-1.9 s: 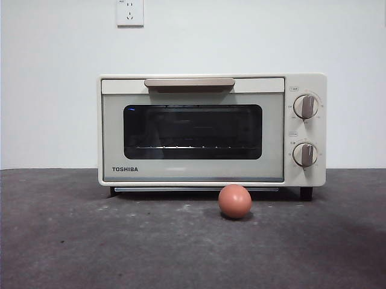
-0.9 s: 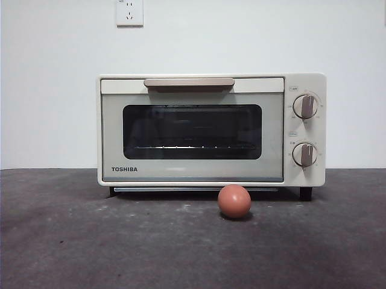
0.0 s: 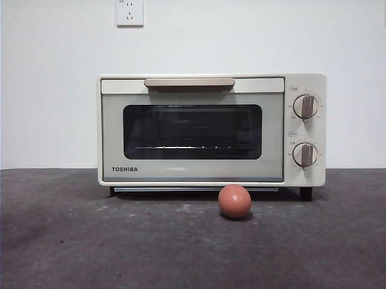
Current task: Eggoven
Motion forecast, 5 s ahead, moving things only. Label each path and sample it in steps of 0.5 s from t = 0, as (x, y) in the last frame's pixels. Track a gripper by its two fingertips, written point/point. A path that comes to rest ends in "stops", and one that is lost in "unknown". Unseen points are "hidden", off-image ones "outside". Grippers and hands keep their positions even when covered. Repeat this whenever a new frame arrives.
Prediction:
brown egg: (235, 201) (235, 201) (235, 201) (235, 201) (235, 201) (235, 202) (239, 184) (275, 58) hidden hidden hidden
left gripper: outside outside outside outside outside outside outside (90, 14)/(92, 9) (134, 40)/(136, 37) (172, 73)/(174, 69) (182, 79)/(185, 77)
right gripper: outside outside outside (249, 119)/(285, 138) (216, 177)/(255, 185) (215, 205)/(248, 207) (221, 189)/(253, 188) (254, 61)/(288, 71) outside outside outside

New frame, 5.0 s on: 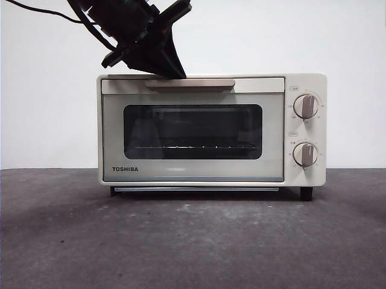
brown egg: hidden hidden hidden (270, 43) (244, 119) (240, 140) (241, 141) (241, 141) (241, 141) (243, 141) (242, 136)
toaster oven door: (193, 129) (192, 131) (190, 171) (189, 195) (189, 194) (189, 194) (189, 194) (189, 194) (189, 194) (190, 192) (192, 170)
left gripper: (183, 79)/(186, 77) (212, 88)/(215, 84) (190, 54)/(193, 50) (136, 51)/(140, 47) (56, 63)/(61, 58) (41, 60)/(47, 53) (41, 61)/(46, 54) (41, 120)/(46, 115) (61, 191)/(66, 187) (78, 211)/(82, 206) (87, 179)/(91, 174)
right gripper: outside outside outside (250, 45)/(283, 56) (228, 121)/(255, 126) (225, 142)/(251, 146) (225, 135)/(255, 141) (234, 52)/(268, 66) outside outside outside

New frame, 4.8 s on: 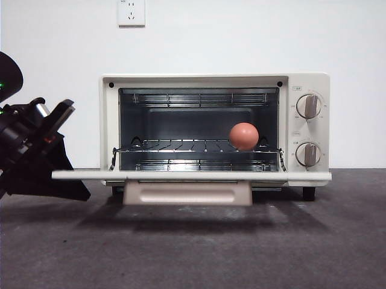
brown egg: (244, 137) (239, 136) (236, 135) stops
toaster oven door: (192, 180) (193, 152) (194, 129) stops
left gripper: (86, 200)/(90, 195) (89, 143)/(92, 138) (85, 84)/(87, 80) (49, 31)/(52, 26) (14, 9)/(19, 3) (14, 7)/(18, 1) outside outside outside outside outside

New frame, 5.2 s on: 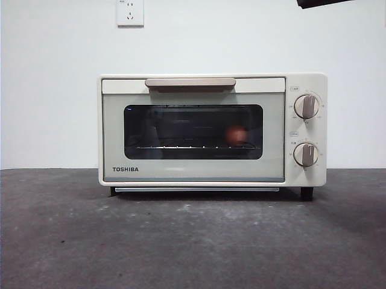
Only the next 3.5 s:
right gripper: (264, 0)/(299, 6) (283, 0)/(319, 2) outside outside outside outside outside outside

